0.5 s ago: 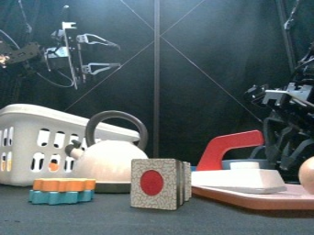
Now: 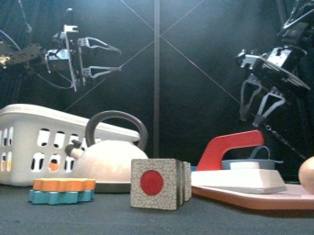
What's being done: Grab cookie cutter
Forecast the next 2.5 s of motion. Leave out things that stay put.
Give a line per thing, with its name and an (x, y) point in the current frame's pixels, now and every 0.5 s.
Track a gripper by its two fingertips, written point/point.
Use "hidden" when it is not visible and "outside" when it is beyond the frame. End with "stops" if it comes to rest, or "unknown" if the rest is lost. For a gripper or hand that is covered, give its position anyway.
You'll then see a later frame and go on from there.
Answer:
left gripper: (121, 53)/(121, 69) (116, 49)/(118, 66) (111, 46)/(115, 63) stops
right gripper: (243, 120)/(255, 126) (252, 127)/(264, 132) (262, 134)/(272, 139) (265, 140)/(274, 144) (263, 146)/(271, 149) (262, 152)/(268, 154)

